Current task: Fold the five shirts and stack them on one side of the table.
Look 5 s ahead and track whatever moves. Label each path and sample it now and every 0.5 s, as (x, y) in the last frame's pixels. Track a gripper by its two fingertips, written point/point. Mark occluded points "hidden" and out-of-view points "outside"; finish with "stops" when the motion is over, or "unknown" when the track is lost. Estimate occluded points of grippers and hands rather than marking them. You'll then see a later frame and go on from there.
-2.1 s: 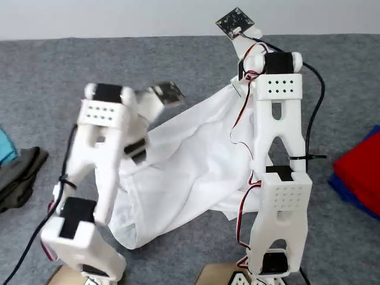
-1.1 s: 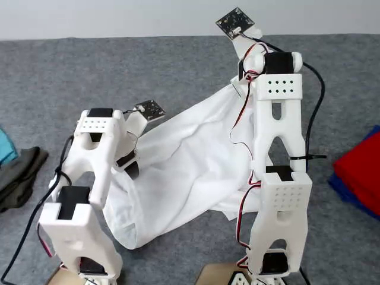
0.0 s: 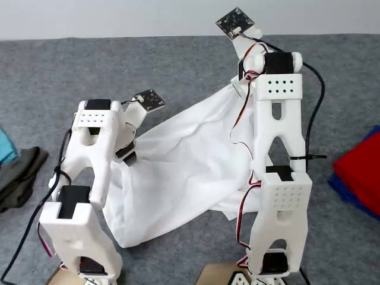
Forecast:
white printed T-shirt: (187, 167) (187, 167) (186, 166) (185, 164) (184, 163) (183, 162) (182, 161) (194, 141) (205, 122) (213, 110) (205, 157)
left gripper: (131, 166)/(122, 155) (128, 160)/(123, 155) (124, 156)/(120, 152) (121, 153)/(118, 149) (117, 147)/(113, 144) (112, 142)/(109, 138) (108, 137)/(104, 133) (83, 107)/(79, 104) (59, 78)/(53, 75) (21, 65)/(15, 62) (0, 127)/(0, 123)
right gripper: (242, 95)/(246, 92) (242, 95)/(246, 92) (242, 95)/(246, 92) (242, 95)/(246, 92) (242, 95)/(246, 92) (242, 95)/(246, 92) (242, 95)/(246, 92) (291, 72)/(295, 69) (339, 49)/(344, 47) outside outside

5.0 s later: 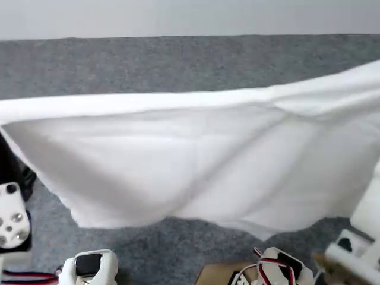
white printed T-shirt: (205, 157) (205, 148) (183, 151) (173, 153) (173, 148) (175, 151) (177, 153) (178, 155) (179, 156) (181, 159) (183, 165)
left gripper: (0, 127)/(0, 123) (38, 95)/(31, 91) (88, 97)/(84, 94) (92, 73)/(87, 71) (95, 74)/(90, 72) (99, 100)/(95, 97) (103, 125)/(99, 122) (104, 135)/(101, 132) stops
right gripper: outside (369, 36)/(376, 33) (281, 62)/(286, 59) (280, 48)/(285, 45) (274, 52)/(283, 48) (250, 79)/(262, 73) (227, 106)/(240, 98) (221, 118)/(232, 112) (226, 120)/(232, 117) (245, 138)/(249, 135) (254, 170)/(258, 167)

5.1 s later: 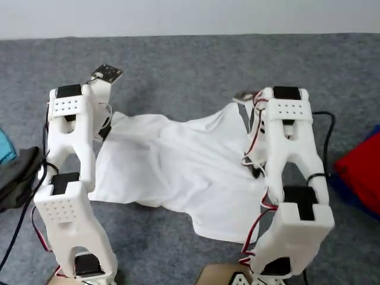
white printed T-shirt: (183, 166) (183, 166) (183, 166) (183, 166) (184, 157) (184, 146) (185, 135) (181, 142) (182, 148) (183, 150) (184, 153)
left gripper: (104, 135)/(101, 132) (104, 135)/(101, 132) (104, 135)/(101, 132) (104, 135)/(101, 132) (103, 115)/(99, 111) (101, 89)/(97, 86) (99, 63)/(95, 60) (102, 57)/(97, 55) (109, 98)/(105, 95) (113, 119)/(109, 116) (113, 119)/(109, 116)
right gripper: (255, 177)/(259, 173) (247, 148)/(257, 140) (228, 125)/(239, 116) (227, 116)/(232, 112) (236, 93)/(240, 90) (247, 65)/(252, 62) (259, 38)/(264, 35) (264, 50)/(276, 40) (240, 87)/(253, 77) (227, 111)/(237, 104) (233, 115)/(238, 111)

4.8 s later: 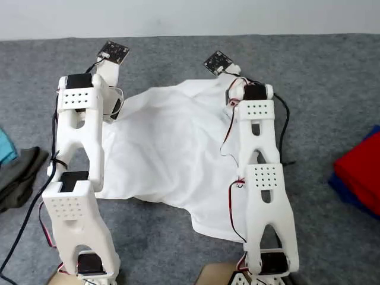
white printed T-shirt: (183, 151) (186, 156) (186, 160) (186, 163) (186, 163) (186, 163) (188, 154) (190, 142) (190, 138) (190, 133) (191, 132)
left gripper: (113, 119)/(109, 116) (113, 119)/(109, 116) (117, 119)/(113, 116) (121, 119)/(117, 116) (121, 119)/(117, 116) (121, 119)/(117, 116) (119, 98)/(115, 95) (116, 71)/(112, 68) (113, 67)/(109, 64) (110, 63)/(106, 60) (108, 66)/(103, 63)
right gripper: (229, 116)/(234, 112) (239, 113)/(243, 110) (237, 125)/(244, 119) (237, 129)/(247, 120) (234, 125)/(246, 115) (236, 122)/(241, 117) (243, 94)/(248, 91) (252, 61)/(257, 58) (253, 55)/(257, 52) (253, 49)/(258, 46) (253, 48)/(258, 45)

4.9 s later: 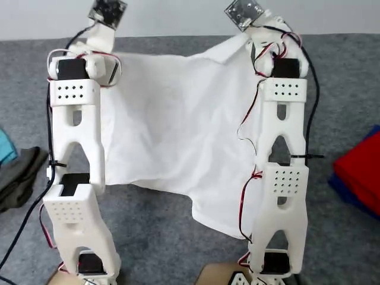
white printed T-shirt: (190, 129) (193, 142) (195, 154) (194, 163) (194, 167) stops
left gripper: (108, 59)/(103, 56) (108, 92)/(104, 89) (105, 115)/(102, 112) (100, 133)/(98, 129) (98, 147)/(95, 141) (97, 155)/(94, 145) (93, 155)/(90, 144) (90, 137)/(85, 127) (95, 118)/(88, 111) (98, 121)/(92, 114) (101, 123)/(95, 117)
right gripper: (253, 44)/(258, 41) (255, 64)/(260, 61) (257, 91)/(261, 88) (251, 142)/(255, 139) (246, 178)/(250, 175) (245, 200)/(250, 195) (243, 207)/(251, 200) (238, 183)/(252, 172) (232, 154)/(247, 143) (232, 144)/(246, 133) (233, 134)/(245, 124)

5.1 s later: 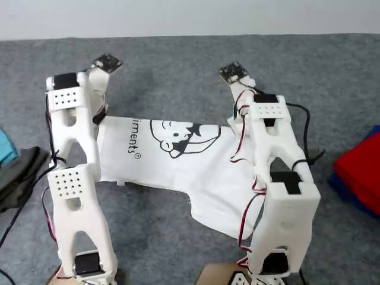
white printed T-shirt: (192, 168) (192, 168) (192, 168) (192, 168) (192, 168) (192, 168) (192, 168) (192, 168) (192, 168) (192, 166) (189, 161)
left gripper: (102, 123)/(96, 118) (125, 123)/(119, 118) (148, 123)/(142, 117) (187, 159)/(184, 151) (217, 210)/(218, 195) (216, 233)/(219, 214) (217, 237)/(217, 219) (214, 234)/(215, 216) (213, 231)/(213, 216) (213, 223)/(213, 214) (215, 202)/(215, 198)
right gripper: (233, 132)/(245, 122) (268, 118)/(281, 107) (303, 105)/(318, 92) outside outside outside (362, 166)/(374, 163) (357, 171)/(369, 168) (354, 175)/(366, 172) stops

